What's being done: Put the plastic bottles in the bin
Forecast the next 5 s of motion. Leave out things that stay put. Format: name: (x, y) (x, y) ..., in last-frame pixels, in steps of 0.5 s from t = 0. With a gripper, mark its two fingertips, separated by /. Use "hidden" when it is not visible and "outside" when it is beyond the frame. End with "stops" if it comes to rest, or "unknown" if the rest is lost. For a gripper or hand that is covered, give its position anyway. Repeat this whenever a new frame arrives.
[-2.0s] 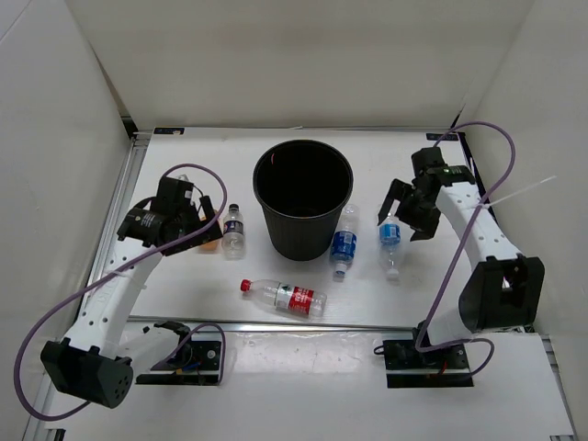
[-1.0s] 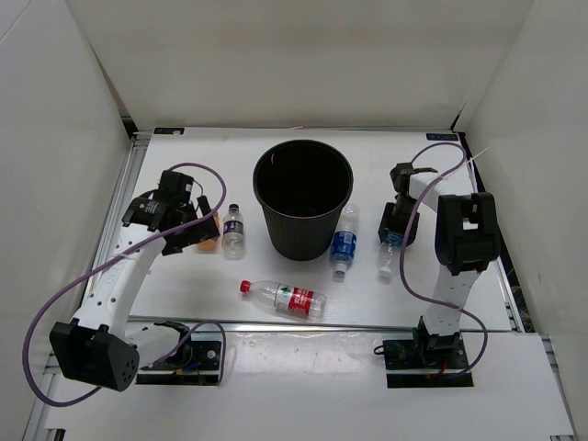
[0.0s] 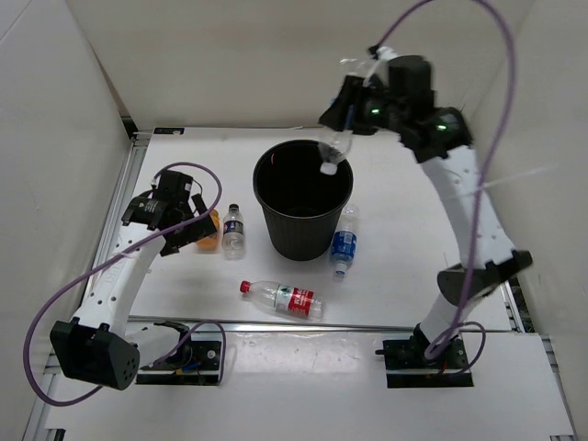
clear bottle with light blue label: (344, 120) (315, 159) (291, 190) (294, 192) (291, 190) (291, 190) (291, 190) (295, 192) (299, 194) stops
small orange bottle: (210, 232) (208, 231) (208, 231) (203, 225) (204, 225) (199, 216) (198, 203) (237, 206) (276, 210) (313, 213) (312, 212)
clear bottle with dark blue label: (345, 241) (345, 241) (345, 241) (345, 241) (345, 241) (345, 241) (345, 241) (345, 241) (345, 241) (345, 241) (358, 220)
robot's left gripper: (179, 249)/(210, 235) (165, 245)/(196, 230) (180, 231)/(210, 222) (188, 239)/(216, 232) (191, 240)/(218, 234) (189, 222)/(212, 215) (189, 215)/(210, 205) (224, 121)/(247, 106) (273, 170)/(304, 164) (203, 182)/(238, 172) (194, 217)/(229, 207)
robot's right gripper: (320, 120)/(338, 122) (296, 144)/(331, 139) (352, 139)/(393, 136) (356, 159)/(397, 154) (361, 160)/(401, 155) (359, 163)/(400, 157) (359, 164)/(399, 159) (355, 177)/(394, 175) (371, 194)/(407, 204) (353, 218)/(381, 232) (334, 218)/(358, 231)

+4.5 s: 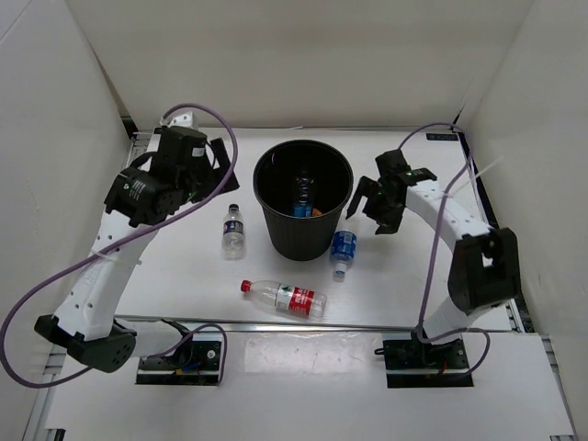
clear bottle with dark blue label: (345, 241) (359, 218) (373, 196) (363, 172) (310, 191) (281, 202) stops
small clear bottle with black cap: (233, 232) (233, 232) (233, 232) (233, 232) (233, 232) (233, 226) (232, 223) (223, 208) (228, 118) (300, 171) (306, 201)
robot's left gripper: (200, 190)/(235, 179) (193, 217)/(228, 207) (188, 217)/(223, 205) (188, 225)/(221, 212) (195, 230)/(226, 216) (208, 233)/(237, 223) (221, 231)/(244, 226) (211, 214)/(231, 208) (223, 103)/(243, 90) (289, 154)/(319, 146) (173, 167)/(207, 150)
robot's right gripper: (348, 218)/(375, 232) (334, 221)/(357, 233) (364, 213)/(380, 223) (378, 86)/(395, 96) (292, 133)/(323, 132) (350, 122)/(388, 122) (394, 147)/(435, 147) (383, 156)/(423, 156) (376, 156)/(416, 156) (370, 160)/(409, 158) (298, 269)/(317, 234)

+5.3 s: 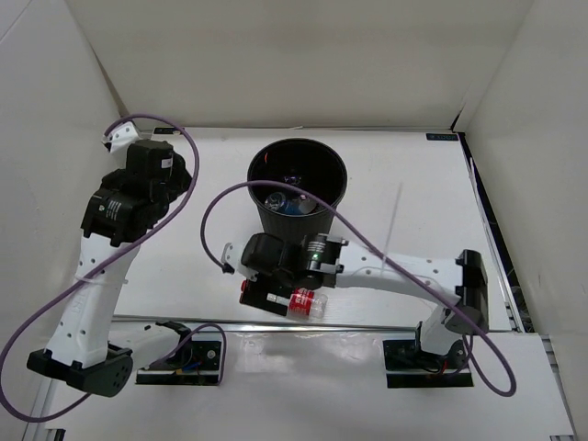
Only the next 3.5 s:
clear bottle with red cap and label: (285, 298) (285, 298) (284, 301) (291, 214) (294, 130) (299, 158) (306, 176) (306, 175)
robot's left gripper: (146, 196)/(180, 176) (134, 218)/(168, 197) (137, 223)/(171, 203) (131, 226)/(166, 205) (127, 234)/(161, 212) (126, 234)/(160, 212) (135, 256)/(167, 234) (125, 272)/(145, 240)
robot's right gripper: (271, 302)/(280, 266) (284, 314)/(294, 282) (291, 319)/(302, 297) (244, 291)/(257, 272) (293, 140)/(318, 133) (288, 169)/(322, 158) (338, 159)/(378, 162) (351, 184)/(387, 189)

